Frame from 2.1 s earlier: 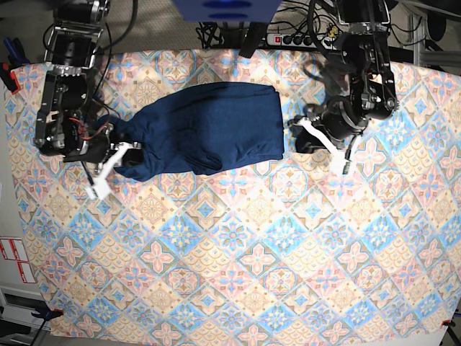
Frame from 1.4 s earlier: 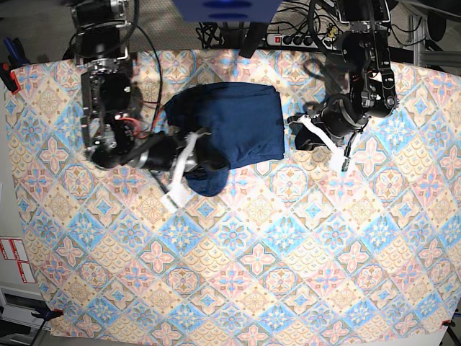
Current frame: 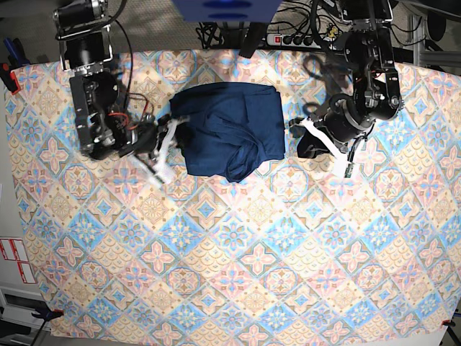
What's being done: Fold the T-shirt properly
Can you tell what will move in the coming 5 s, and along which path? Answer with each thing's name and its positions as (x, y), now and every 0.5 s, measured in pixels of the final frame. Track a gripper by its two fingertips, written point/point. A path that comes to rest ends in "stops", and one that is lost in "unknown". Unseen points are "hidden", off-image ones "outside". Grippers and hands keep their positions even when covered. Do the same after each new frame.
robot's left gripper: (298, 149)/(297, 148) (316, 153)/(314, 153) (292, 147)/(291, 147) (361, 153)/(359, 153) (380, 145)/(379, 145) (380, 145)/(378, 145) (338, 143)/(337, 143) (262, 127)/(261, 126) (282, 94)/(281, 92) (289, 95)/(287, 94) (260, 120)/(258, 119)
robot's right gripper: (188, 127)/(184, 130) (230, 91)/(227, 96) (227, 135)/(224, 139) (202, 158)/(198, 161) (223, 150)/(218, 153) (252, 144)/(248, 147) (261, 148)/(257, 151) (226, 187)/(221, 190) (216, 168)/(211, 170) (209, 158)/(205, 161) (206, 183)/(202, 186)

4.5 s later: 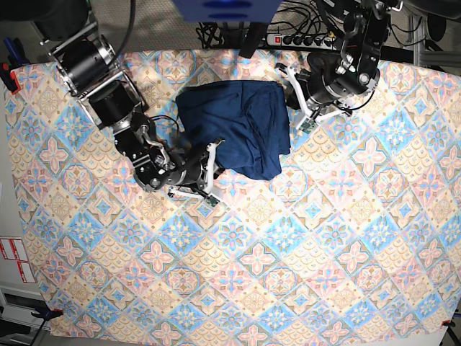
navy blue T-shirt: (236, 128) (232, 128) (232, 128) (232, 128) (232, 128) (233, 119) (232, 112) (232, 107) (233, 107) (235, 107) (238, 107)
robot's left gripper: (289, 95)/(287, 94) (260, 120)/(258, 119) (261, 119)/(259, 118) (286, 101)/(284, 100) (254, 115)/(252, 114) (286, 111)/(284, 110) (292, 147)/(290, 146) (257, 129)/(256, 128) (293, 119)/(292, 119) (324, 122)/(324, 122) (347, 140)/(347, 140)
robot's right gripper: (209, 158)/(205, 161) (206, 183)/(202, 186) (198, 179)/(198, 179) (197, 173)/(197, 173) (201, 166)/(201, 166) (194, 140)/(194, 140) (179, 116)/(179, 116) (166, 147)/(166, 147) (172, 141)/(172, 141) (200, 129)/(200, 129) (245, 98)/(245, 98)

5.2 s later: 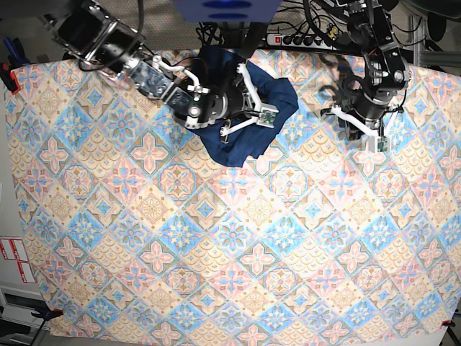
navy blue T-shirt: (239, 107) (241, 107) (242, 107) (242, 107) (243, 108) (225, 120) (197, 138) (196, 138) (196, 138) (195, 139) (190, 145)
robot's right gripper: (252, 95)/(252, 95) (263, 139)/(263, 139) (259, 110)/(259, 111) (248, 97)/(248, 97) (254, 93)/(254, 93) (213, 140)/(213, 140) (196, 154)/(196, 154) (224, 146)/(224, 146) (233, 146)/(233, 146) (224, 112)/(224, 112) (221, 99)/(221, 99)

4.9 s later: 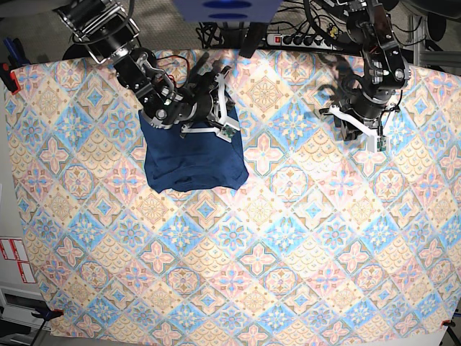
navy blue T-shirt: (193, 143) (179, 153) (164, 162) (143, 172) (137, 169) (135, 170) (131, 172) (127, 175) (123, 177) stops
robot's left gripper: (341, 134)/(340, 134) (341, 138)/(340, 138) (341, 137)/(340, 137) (341, 137)/(340, 137) (341, 138)/(340, 138) (341, 138)/(340, 138) (341, 139)/(340, 139) (340, 137)/(340, 137) (340, 132)/(339, 132) (343, 104)/(343, 104) (355, 44)/(354, 44)
robot's right gripper: (222, 99)/(222, 99) (223, 114)/(223, 114) (190, 151)/(190, 151) (170, 168)/(170, 168) (183, 146)/(183, 146) (170, 139)/(170, 139) (152, 153)/(152, 153) (150, 153)/(150, 153) (132, 152)/(132, 152) (109, 105)/(109, 105) (95, 43)/(94, 43)

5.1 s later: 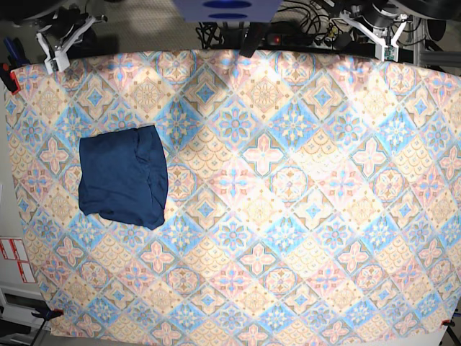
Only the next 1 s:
robot's left gripper: (353, 32)/(352, 32) outside outside
robot's right gripper: (97, 30)/(97, 30) outside outside

